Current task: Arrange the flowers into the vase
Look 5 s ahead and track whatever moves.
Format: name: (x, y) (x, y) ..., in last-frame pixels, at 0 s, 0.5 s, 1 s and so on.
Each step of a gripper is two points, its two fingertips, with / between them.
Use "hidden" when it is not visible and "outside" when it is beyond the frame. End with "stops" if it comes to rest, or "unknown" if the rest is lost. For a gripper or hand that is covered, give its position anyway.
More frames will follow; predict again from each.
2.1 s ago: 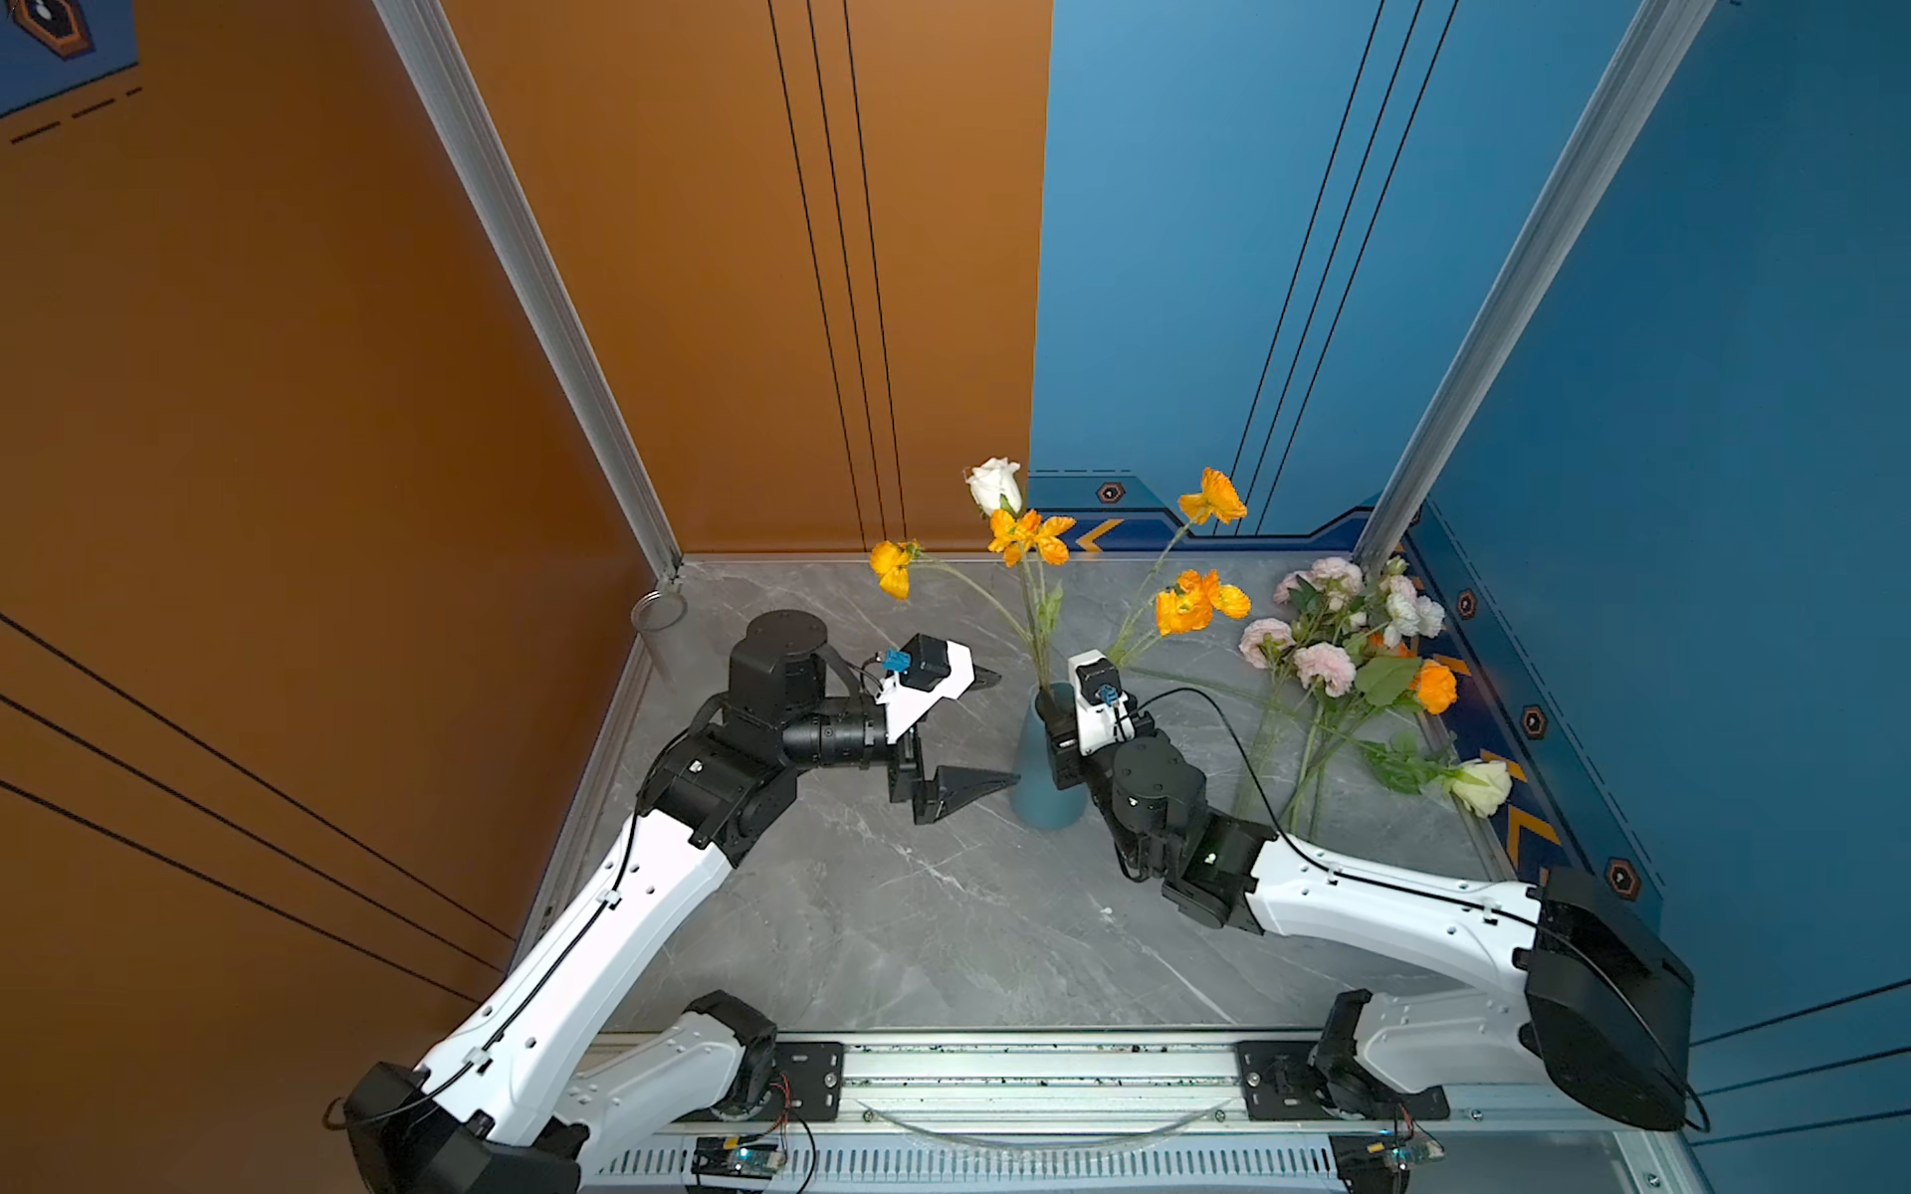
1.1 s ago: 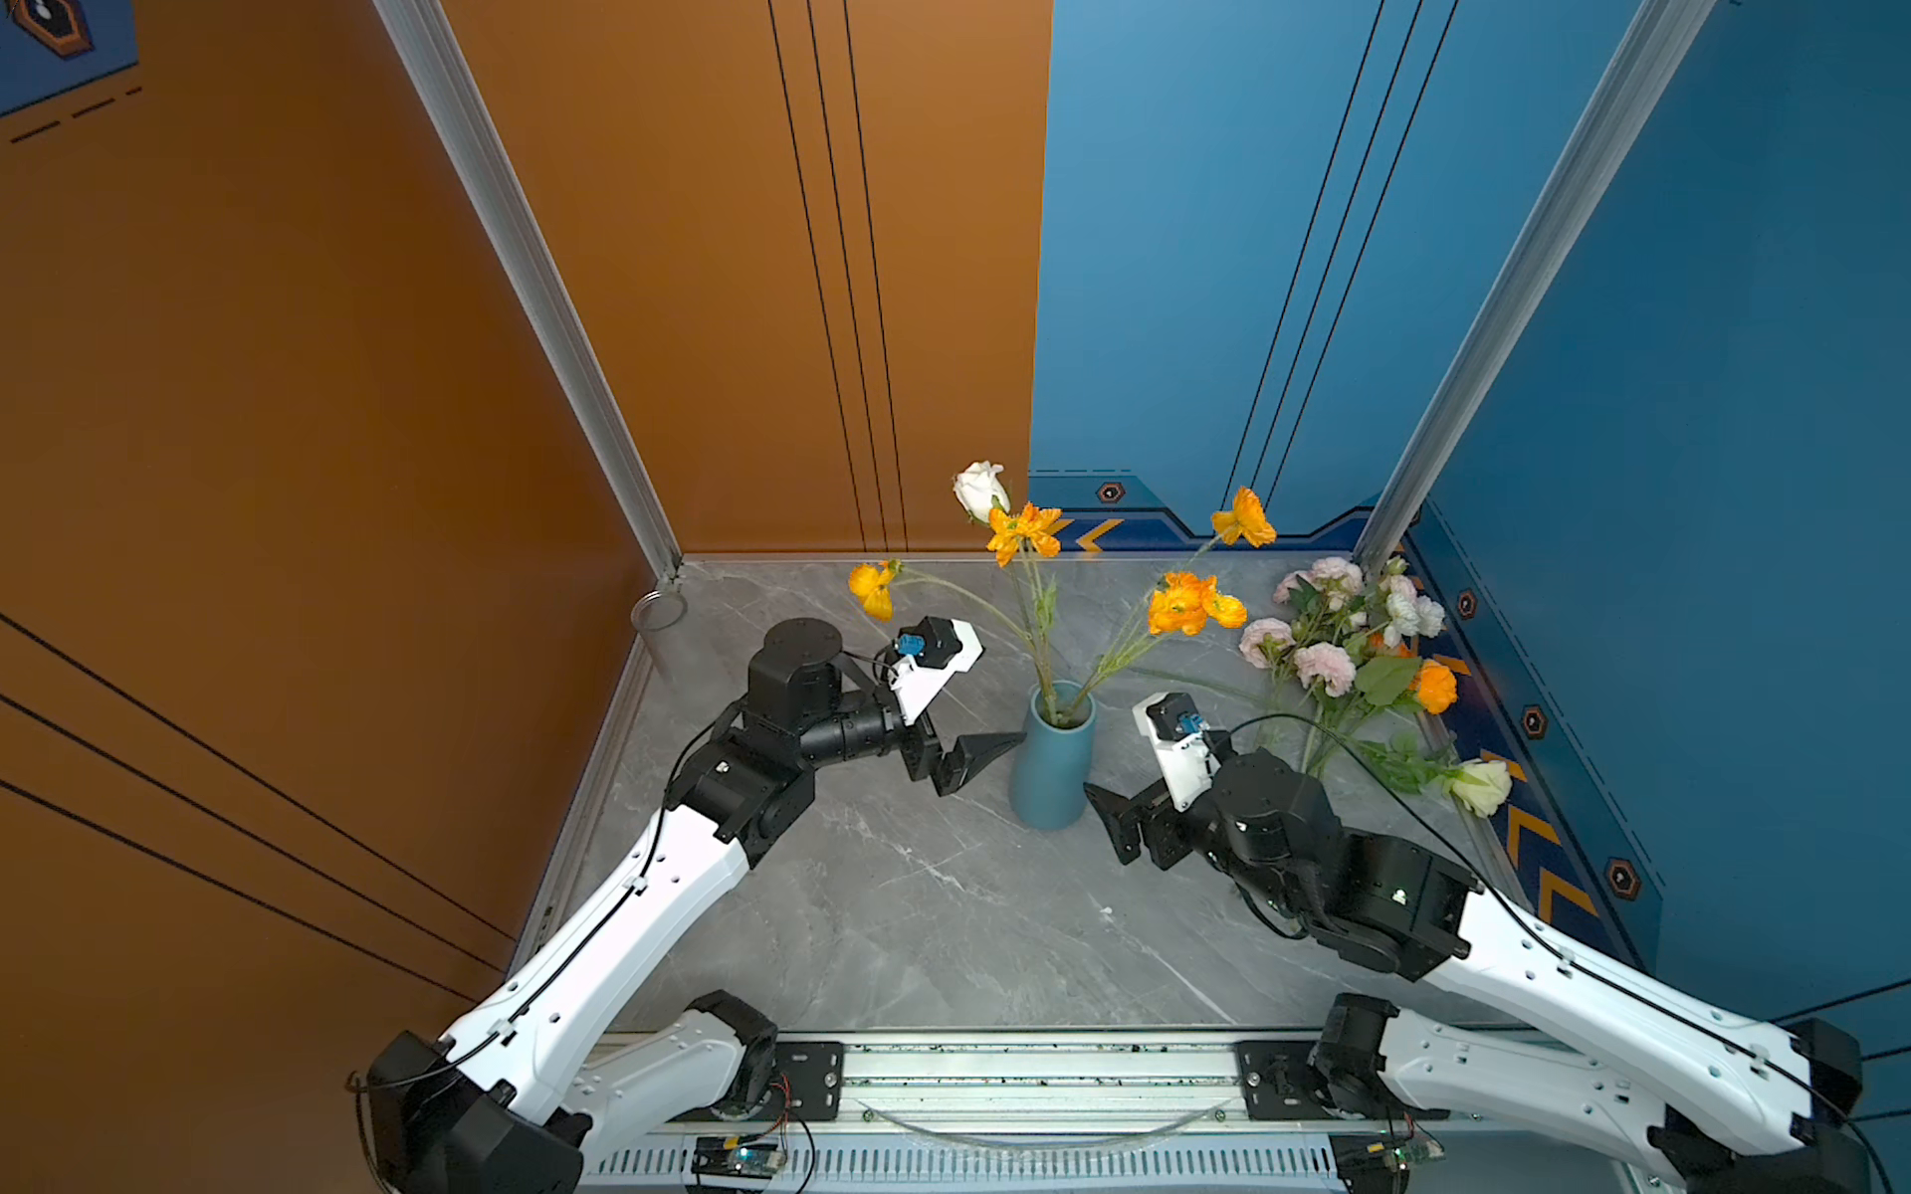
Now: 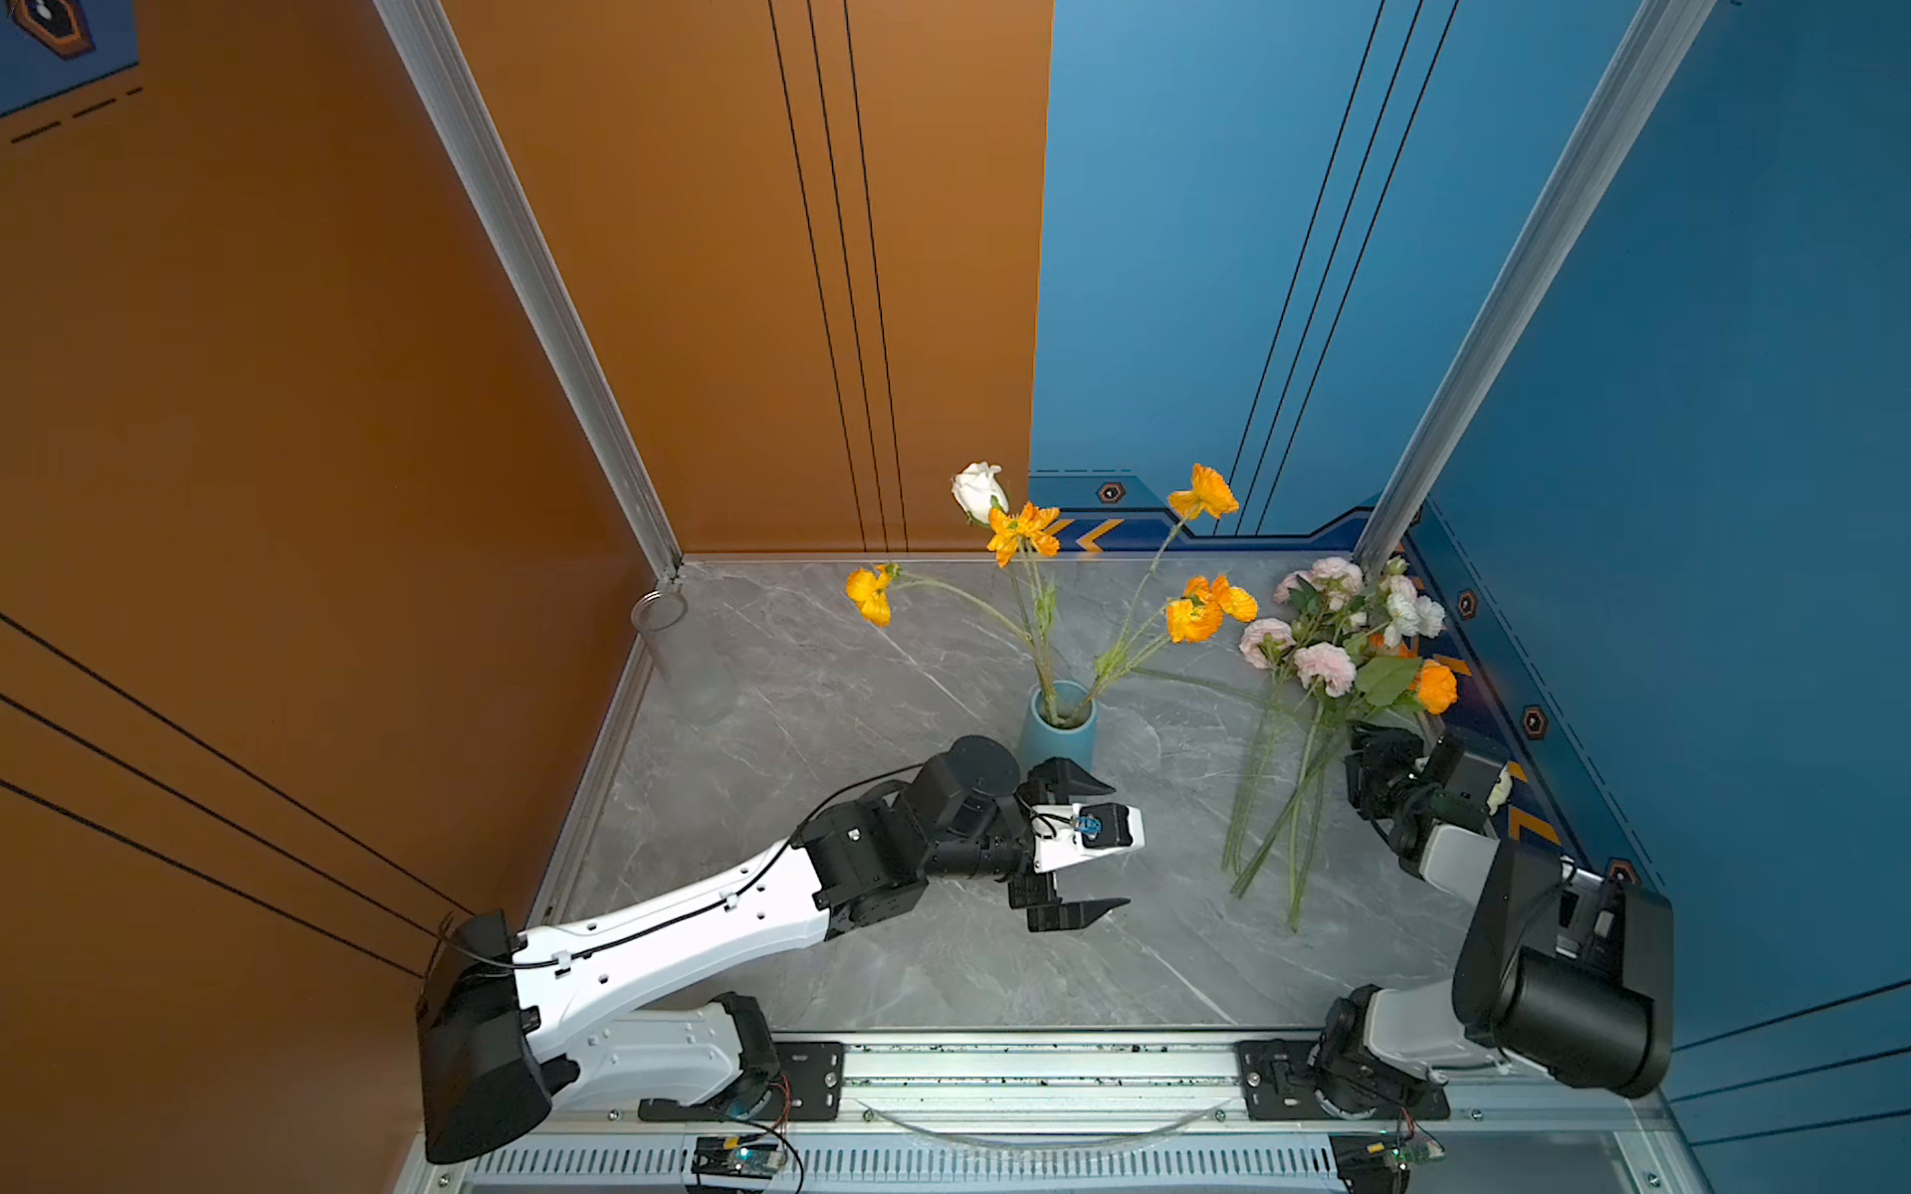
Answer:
large cream rose: (1365, 743) (1371, 743) (1371, 742) (1371, 738) (1371, 737) (1371, 737) (1371, 737) (1371, 737) (1371, 737) (1374, 715) (1429, 643)
robot's left gripper: (1110, 792)/(1123, 895) (1104, 794)/(1115, 895) (1102, 800)/(1112, 901) (1103, 803)/(1112, 904) (1104, 812)/(1110, 914) (1102, 817)/(1107, 918) (1107, 826)/(1109, 928) (1110, 828)/(1111, 931) (1110, 834)/(1110, 936) (1116, 844)/(1112, 948) (1067, 748)/(1085, 859)
robot's right gripper: (1351, 722)/(1349, 756) (1339, 717)/(1329, 740) (1337, 690)/(1330, 711) (1312, 694)/(1306, 719) (1309, 690)/(1305, 710) (1331, 697)/(1327, 710) (1330, 699)/(1329, 701) (1330, 694)/(1326, 710) (1329, 696)/(1327, 703) (1334, 700)/(1333, 704) (1366, 637)/(1367, 641)

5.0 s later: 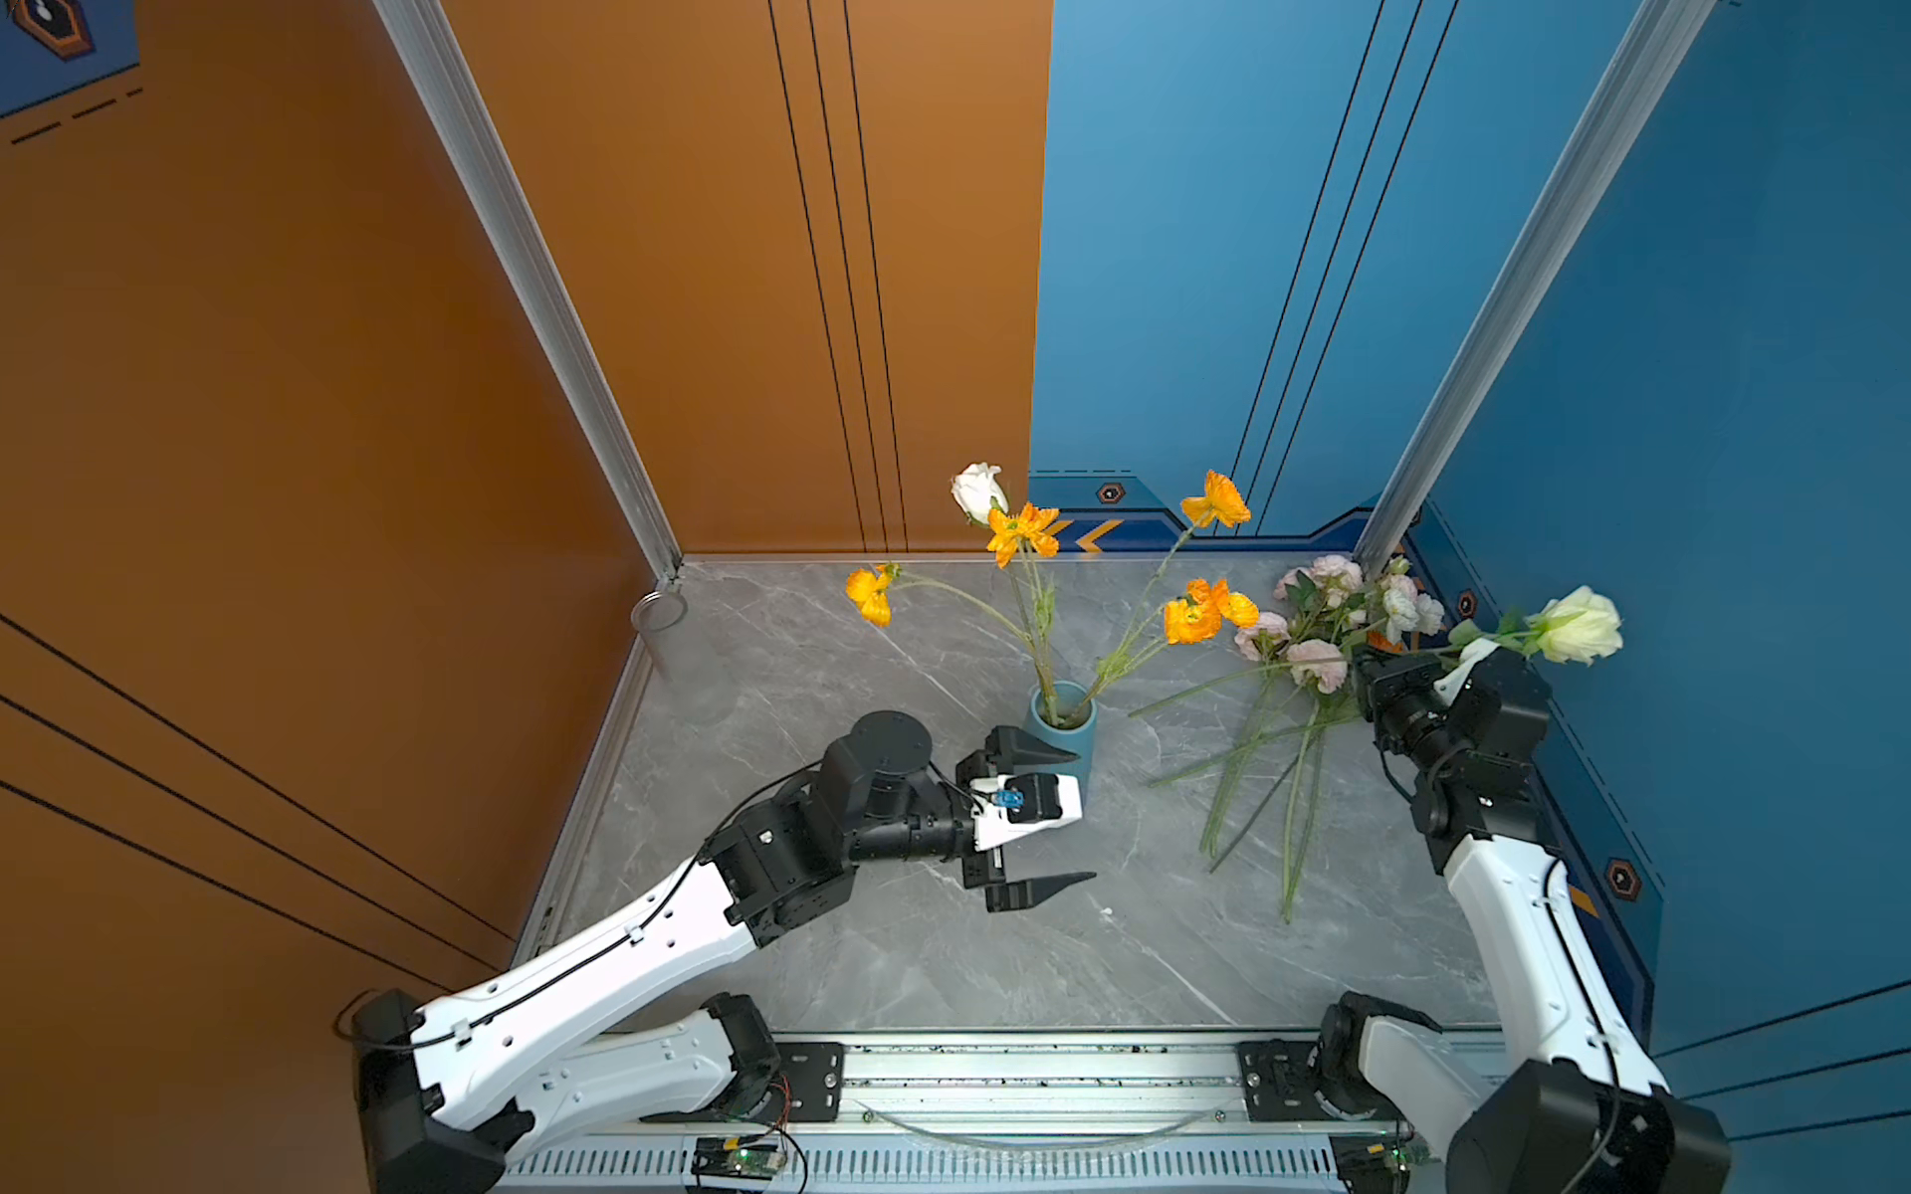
large cream rose: (1415, 657) (1613, 460) (1520, 403) (1427, 346) (1305, 388) (1215, 435) (1130, 496) (1093, 538) (1067, 567) (1018, 567) (1018, 567)
orange poppy sprig: (1156, 618) (1156, 618) (1156, 618) (1156, 618) (1156, 618) (1156, 620) (1147, 625) (1153, 643) (1165, 663) (1167, 663) (1180, 667)
robot's left gripper: (1075, 759)/(1090, 870) (1033, 694)/(1058, 799) (1003, 667)/(1037, 766) (984, 656)/(1022, 753) stops
robot's right gripper: (1357, 647)/(1358, 651) (1462, 480)/(1464, 483) (1456, 410)/(1459, 411) (1289, 400)/(1291, 401) (1207, 464)/(1210, 465) (1152, 501)/(1155, 501) (1085, 571)/(1089, 570) (1058, 625)/(1062, 623) (1058, 625)/(1070, 620) (1054, 620)/(1093, 603) (1125, 556)/(1216, 527)

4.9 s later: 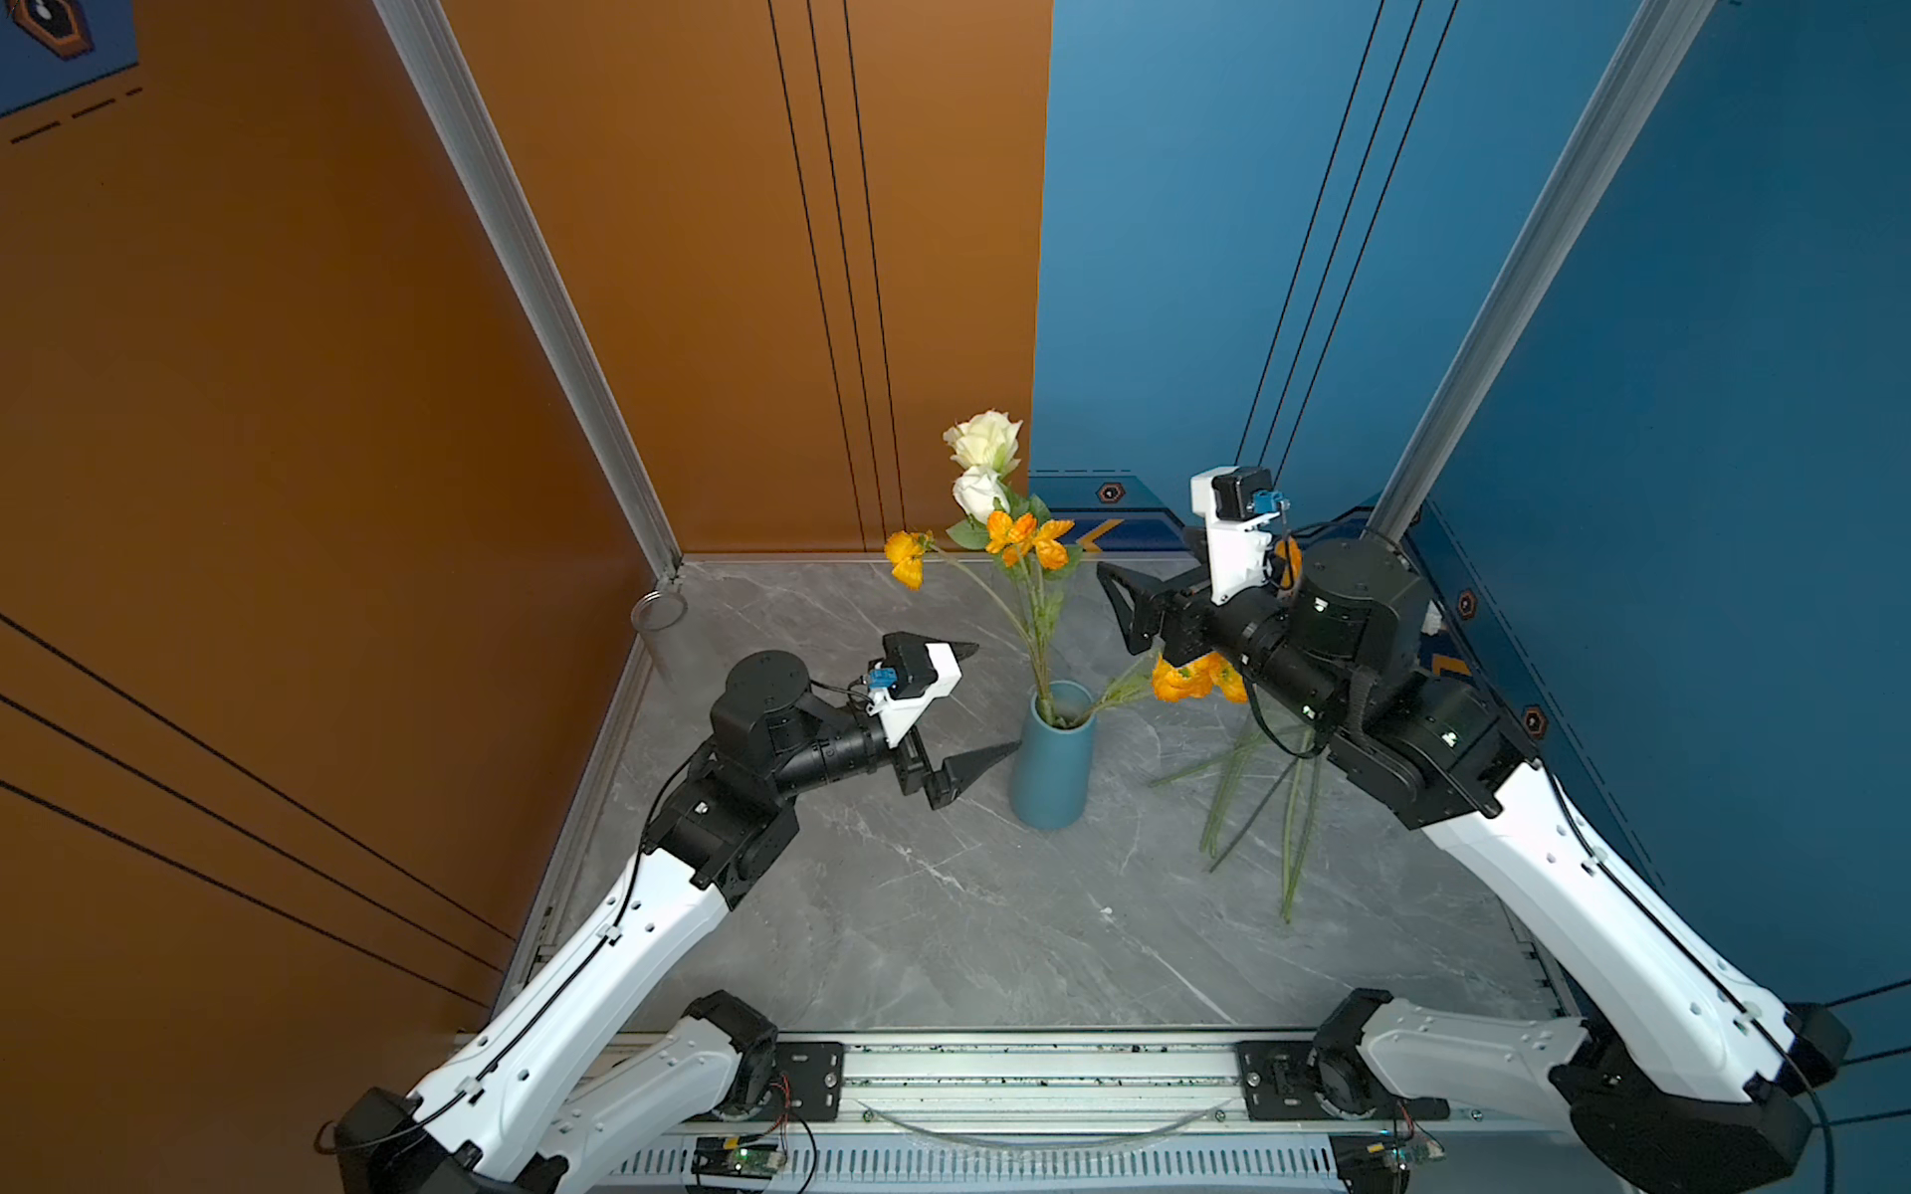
orange rose: (1341, 728) (1341, 728) (1341, 728) (1341, 728) (1341, 728) (1344, 727) (1348, 721) (1356, 699) (1365, 678) (1416, 546) (1636, 349)
robot's left gripper: (977, 650)/(1016, 741) (1025, 695)/(1055, 794) (1075, 785)/(1080, 891) (1082, 798)/(1084, 903) (1082, 798)/(1084, 903) (1082, 798)/(1084, 903) (1082, 799)/(1084, 903) (1085, 805)/(1085, 909) (1085, 806)/(1084, 910) (1079, 800)/(1080, 905) (1034, 769)/(1065, 878)
robot's right gripper: (1102, 567)/(1184, 534) (1374, 627)/(1434, 675) (1329, 701)/(1341, 750) (1325, 708)/(1331, 745) (1322, 715)/(1325, 738) (1324, 711)/(1327, 728) (1321, 713)/(1324, 730) (1321, 711)/(1322, 718) (1332, 675)/(1332, 677) (1351, 580)/(1352, 582) (1474, 445)/(1477, 447)

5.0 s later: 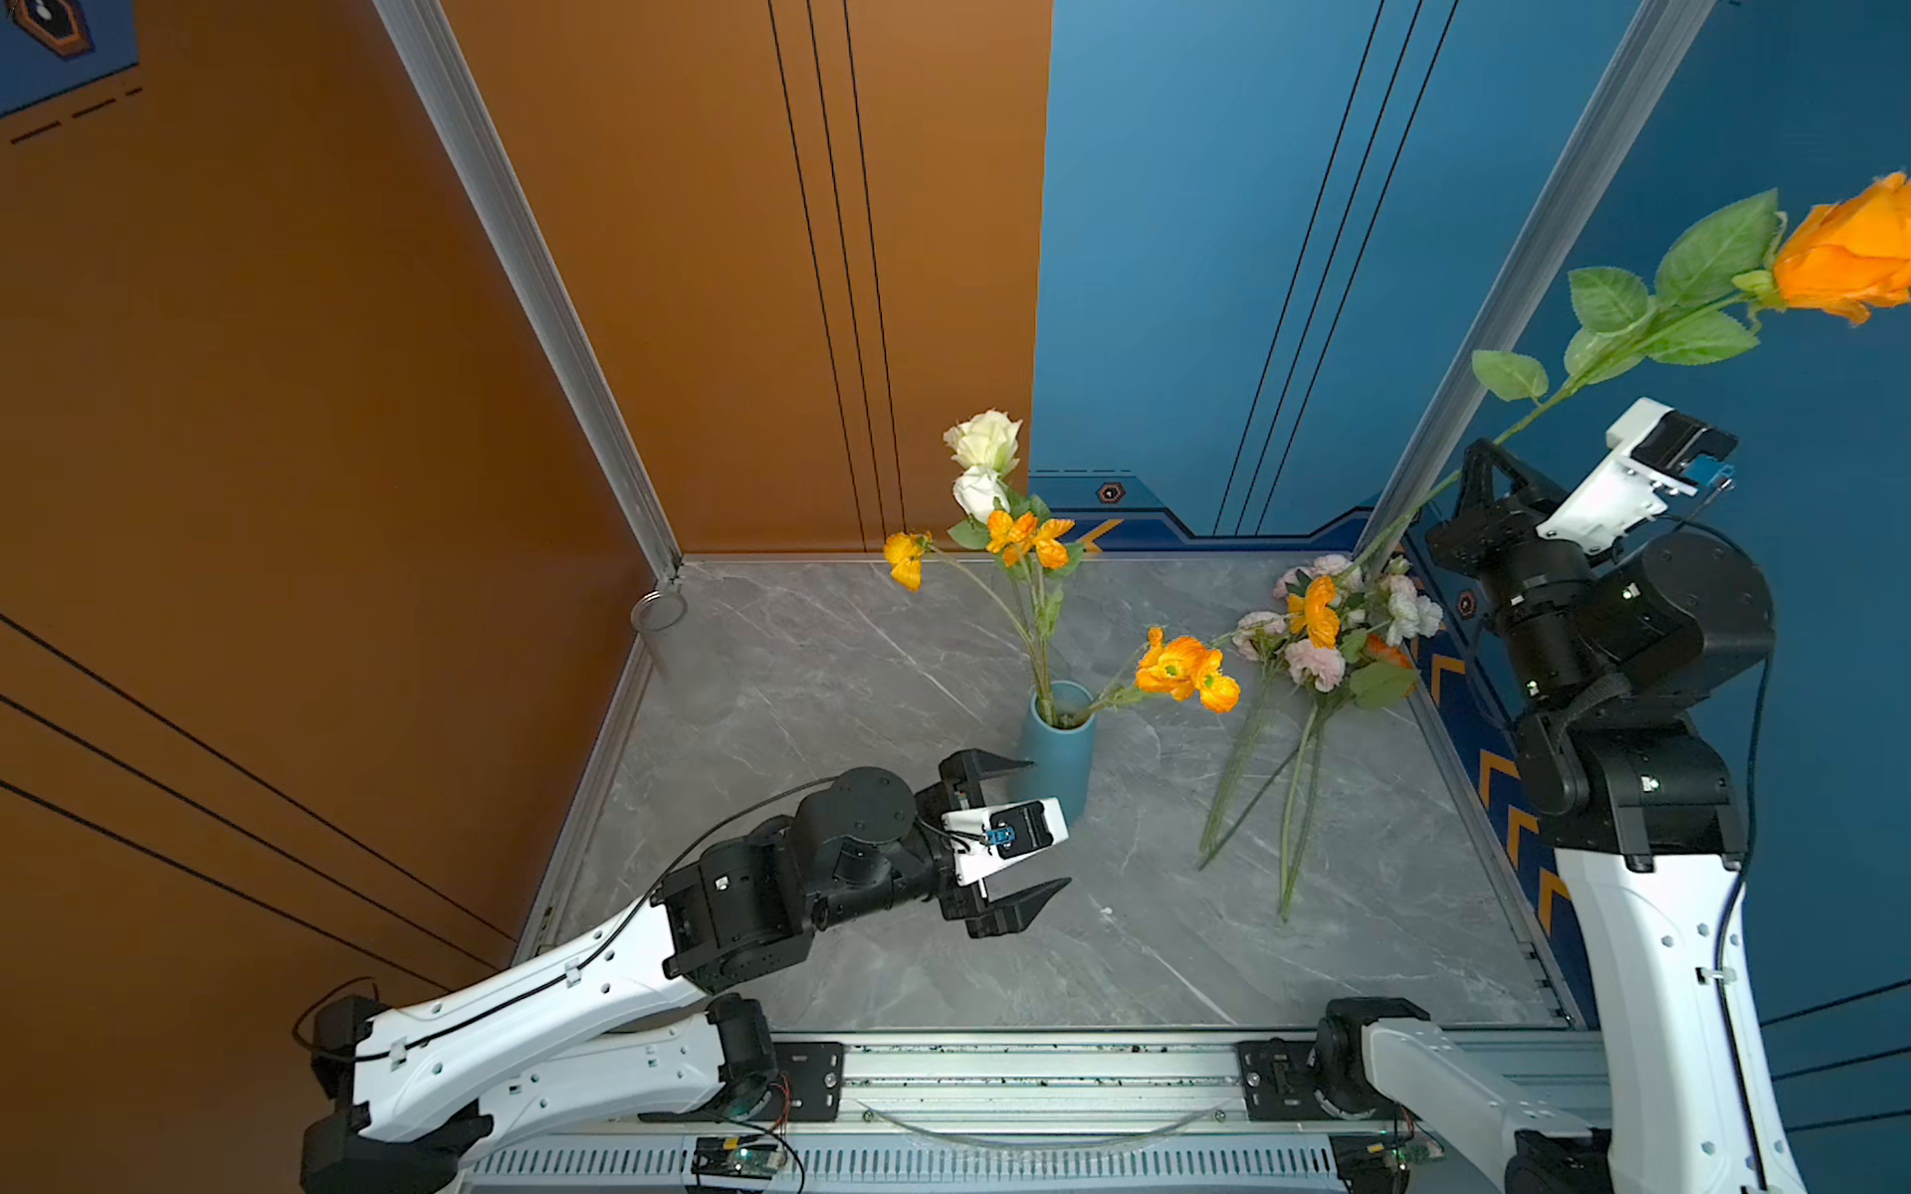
blue vase: (1051, 758) (1051, 758) (1051, 758) (1051, 758) (1051, 758) (1051, 758) (1051, 758) (1051, 758) (1052, 757) (1054, 755) (1055, 689)
large cream rose: (1018, 567) (1018, 567) (1018, 567) (1018, 567) (1018, 567) (1020, 567) (1024, 567) (1027, 567) (1029, 567) (1030, 567) (1026, 510)
orange rose: (1636, 349) (1523, 254) (1297, 360) (1157, 435) (1094, 487) (1069, 516) (1069, 531) (1069, 546) (1068, 546) (1066, 546) (1057, 489)
orange poppy sprig: (1185, 678) (1185, 678) (1185, 678) (1185, 678) (1177, 674) (1176, 672) (1179, 672) (1183, 672) (1180, 666) (1177, 661) (1161, 584)
yellow-orange poppy sprig: (994, 597) (994, 597) (994, 597) (994, 597) (994, 597) (994, 597) (994, 597) (994, 597) (993, 594) (992, 592) (989, 537)
small white rose: (1018, 597) (1018, 597) (1018, 597) (1018, 597) (1018, 597) (1019, 597) (1020, 597) (1021, 597) (1020, 594) (1018, 592) (1014, 534)
robot's left gripper: (1034, 769)/(1065, 878) (1035, 782)/(1073, 885) (991, 764)/(1043, 855) (989, 769)/(1043, 857) (990, 766)/(1046, 854) (987, 768)/(1043, 855) (984, 754)/(1048, 819) (1010, 738)/(1072, 793) (1025, 723)/(1085, 776) (1045, 684)/(1103, 734) (1050, 672)/(1098, 716)
robot's right gripper: (1474, 445)/(1477, 447) (1380, 344)/(1382, 344) (1205, 414)/(1206, 415) (1132, 468)/(1133, 468) (1087, 513)/(1089, 513) (1087, 525)/(1103, 515) (1166, 493)/(1229, 469) (1267, 667)/(1348, 649) (1175, 797)/(1238, 769) (1110, 826)/(1168, 780) (1099, 797)/(1161, 759)

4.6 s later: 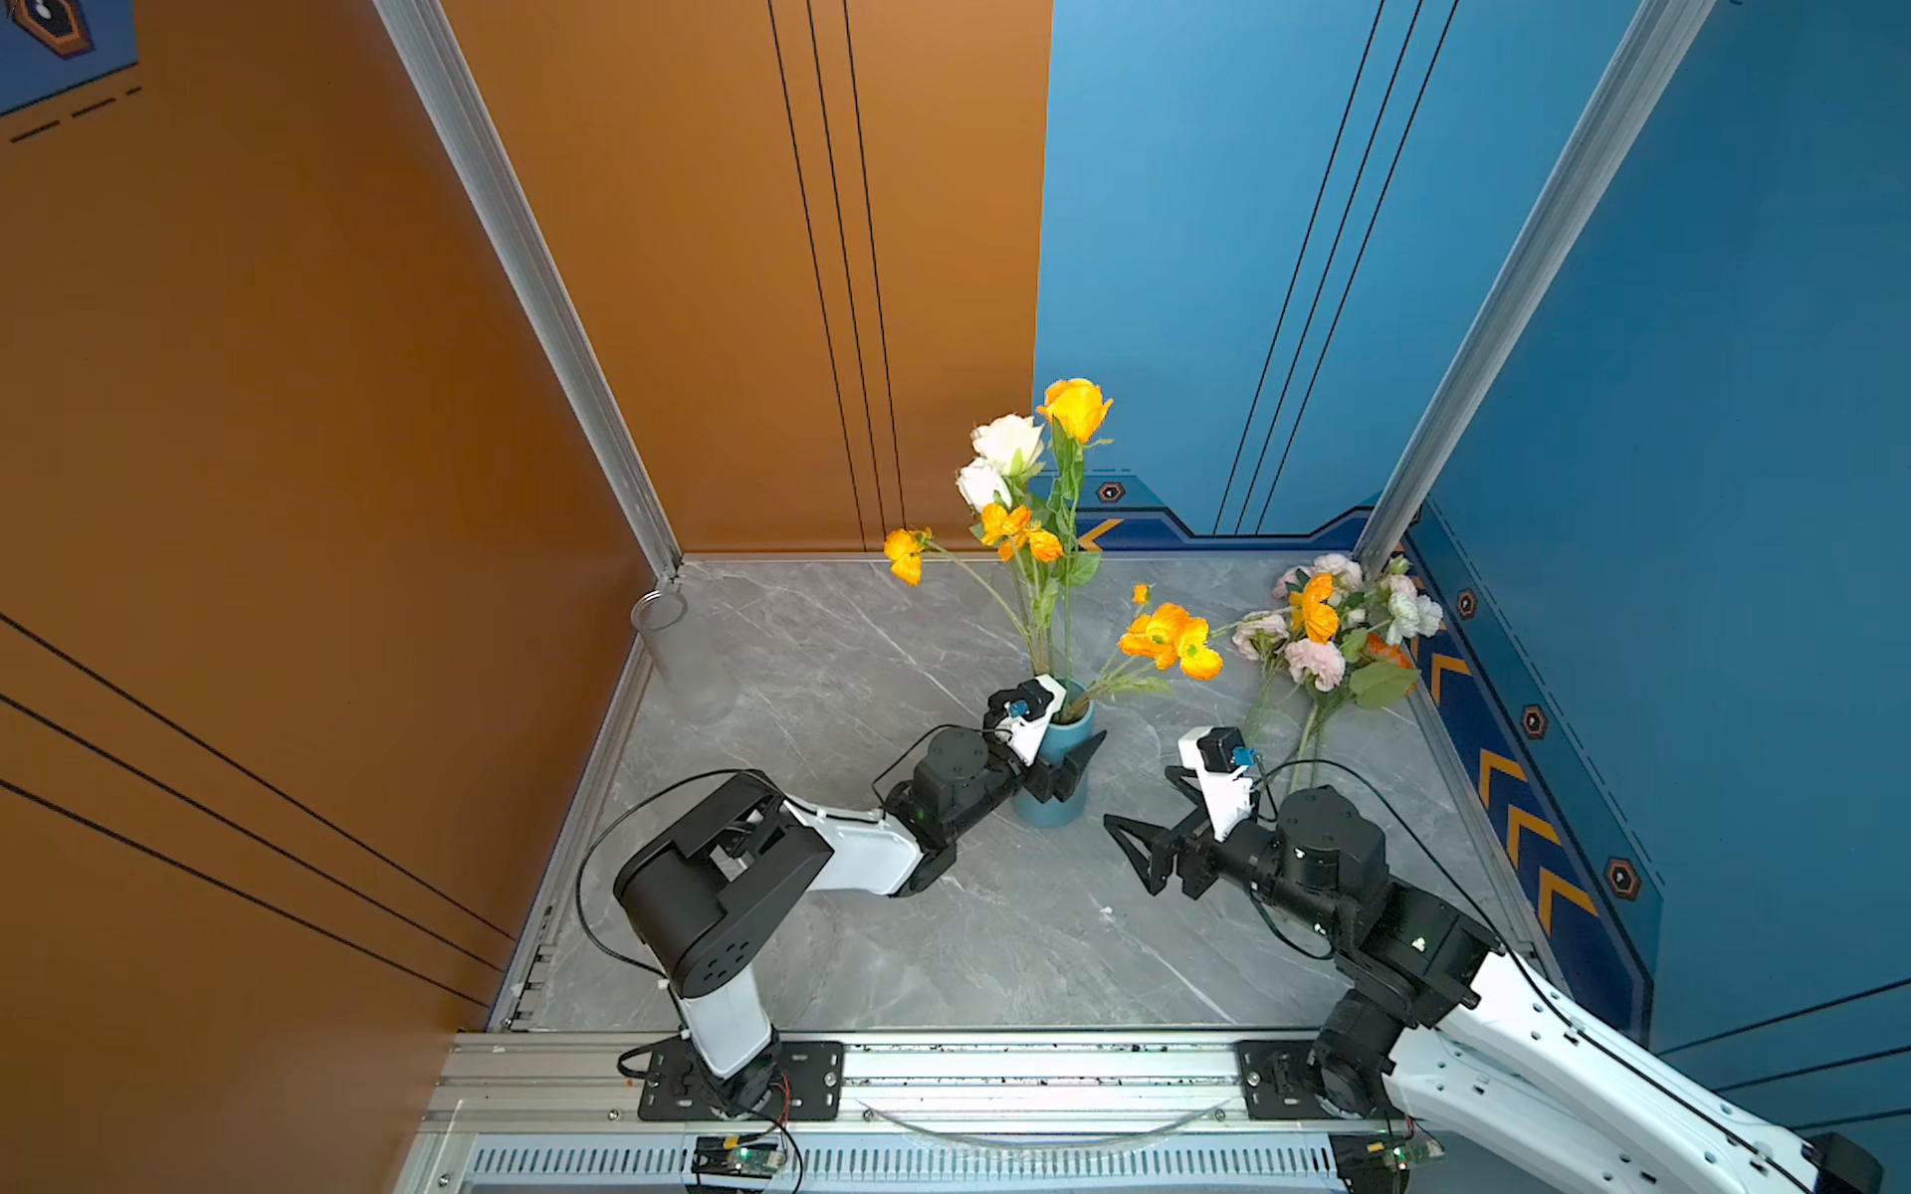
blue vase: (1054, 755) (1056, 672) (1055, 601) (1045, 579) stops
large cream rose: (1030, 567) (1025, 496) (1021, 436) (1017, 420) stops
orange rose: (1066, 546) (1054, 475) (1046, 417) stops
orange poppy sprig: (1176, 660) (1157, 565) (1140, 486) (1134, 471) (1130, 461) stops
yellow-orange poppy sprig: (991, 591) (988, 523) (986, 465) (987, 444) stops
small white rose: (1018, 591) (1013, 520) (1009, 459) (1009, 442) stops
robot's left gripper: (1050, 688)/(1101, 732) (1045, 652)/(1093, 691) (1048, 531)/(1095, 558) (1035, 508)/(1079, 534) (1036, 484)/(1088, 517) (1016, 522)/(1067, 554) (960, 587)/(1019, 616) (824, 673)/(910, 686) (729, 736)/(814, 730) (613, 736)/(692, 700) (597, 669)/(677, 643)
robot's right gripper: (1106, 820)/(1165, 774) (1112, 774)/(1176, 744) (1126, 729)/(1188, 713) (1131, 711)/(1188, 702) (1132, 703)/(1189, 694) (1132, 701)/(1187, 693) (1127, 715)/(1185, 696) (1030, 754)/(1085, 714) (968, 769)/(1019, 735) (931, 756)/(975, 720) (927, 749)/(967, 719)

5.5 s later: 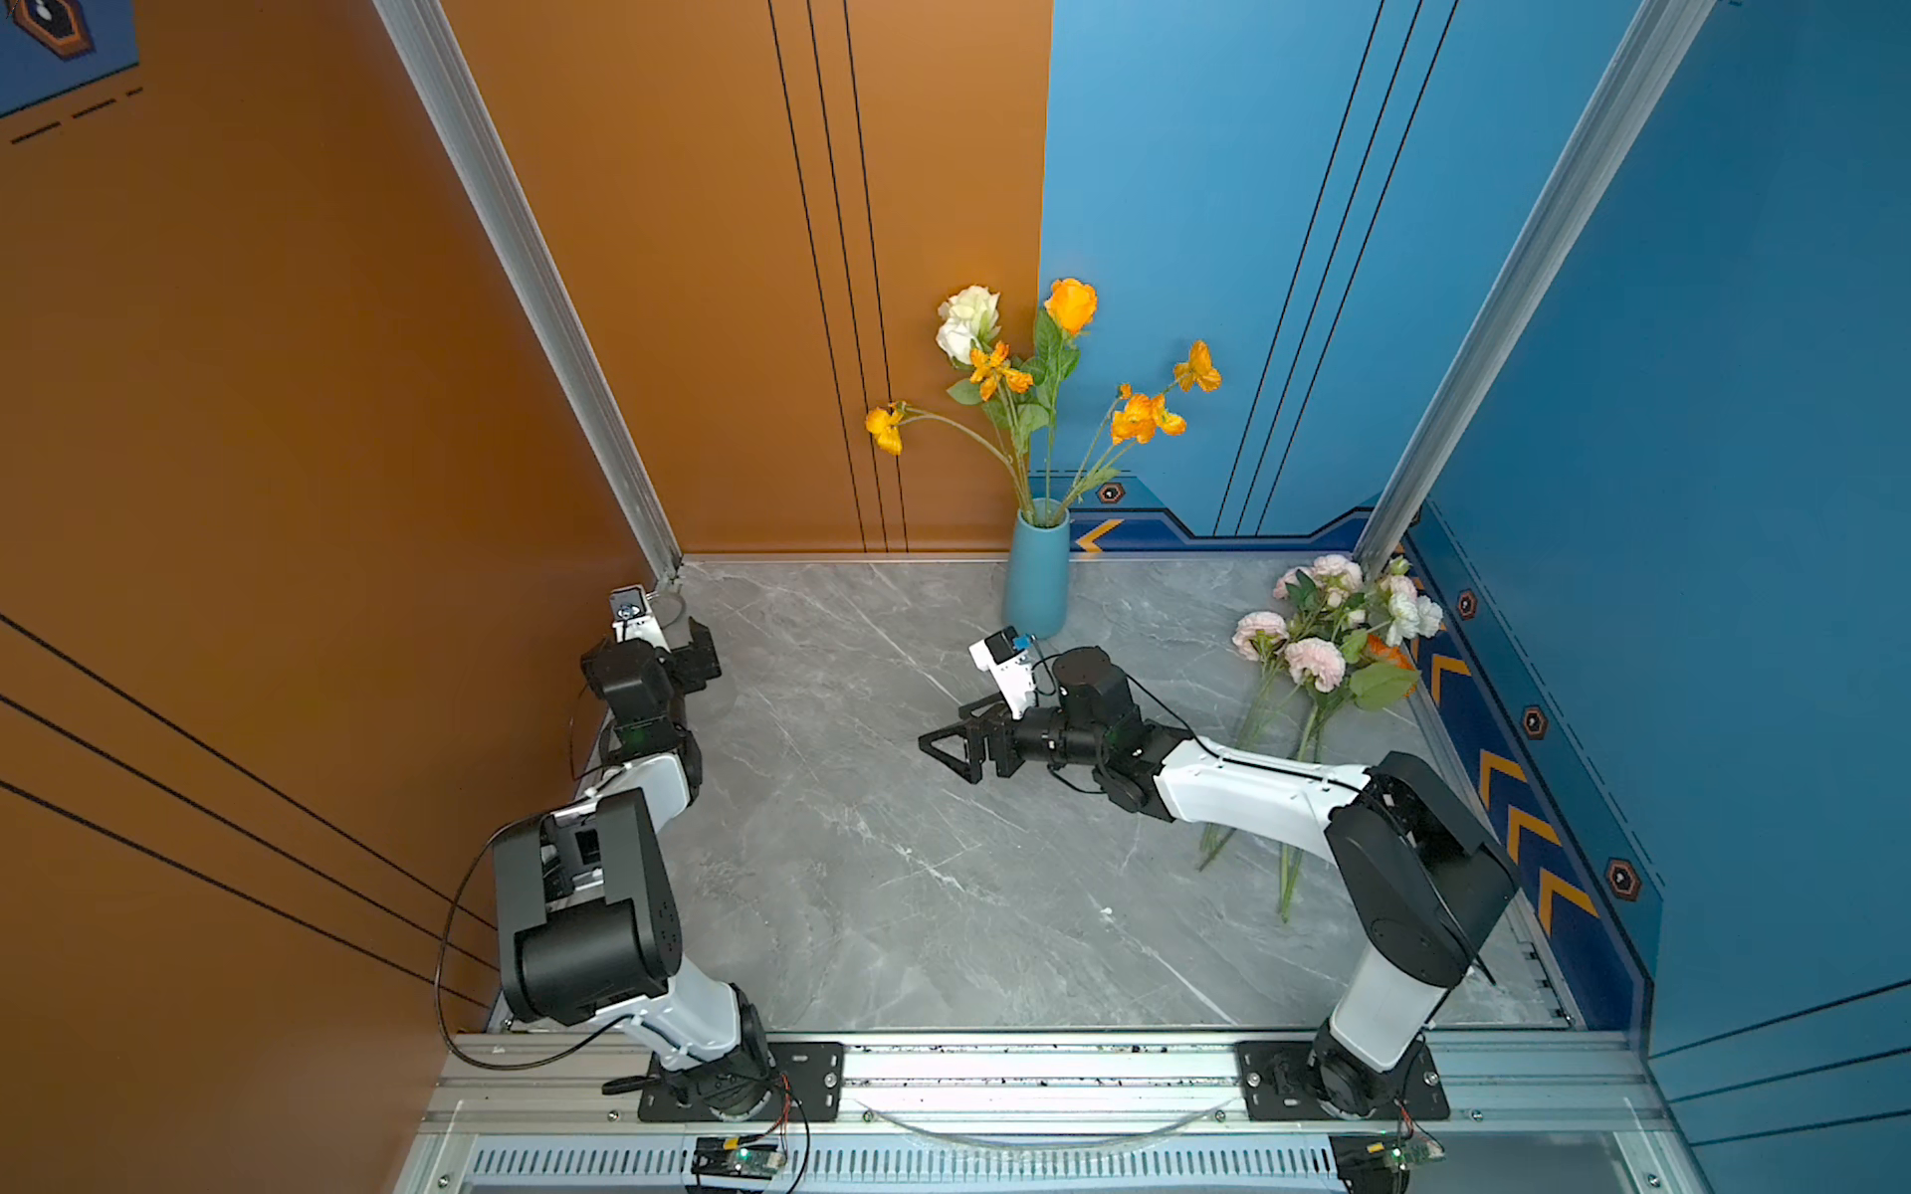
clear glass vase: (681, 651) (681, 651) (675, 645) (757, 625) (925, 677) (1021, 731) (1033, 746) stops
robot's left gripper: (610, 640)/(689, 622) (619, 632)/(695, 617) (637, 622)/(692, 614) (703, 599)/(757, 595) (957, 631)/(1000, 659) (1025, 692)/(1062, 730) (1035, 697)/(1071, 736) (1035, 682)/(1086, 738) (1008, 671)/(1061, 727) (1018, 641)/(1070, 712) (1089, 685)/(1130, 768)
robot's right gripper: (922, 741)/(960, 713) (925, 740)/(963, 715) (924, 739)/(962, 714) (961, 737)/(1002, 711) (1091, 729)/(1149, 718) (1107, 743)/(1166, 734) (1110, 742)/(1170, 734) (1120, 734)/(1180, 731) (1239, 693)/(1290, 726) (1259, 701)/(1293, 740) (1232, 662)/(1261, 692)

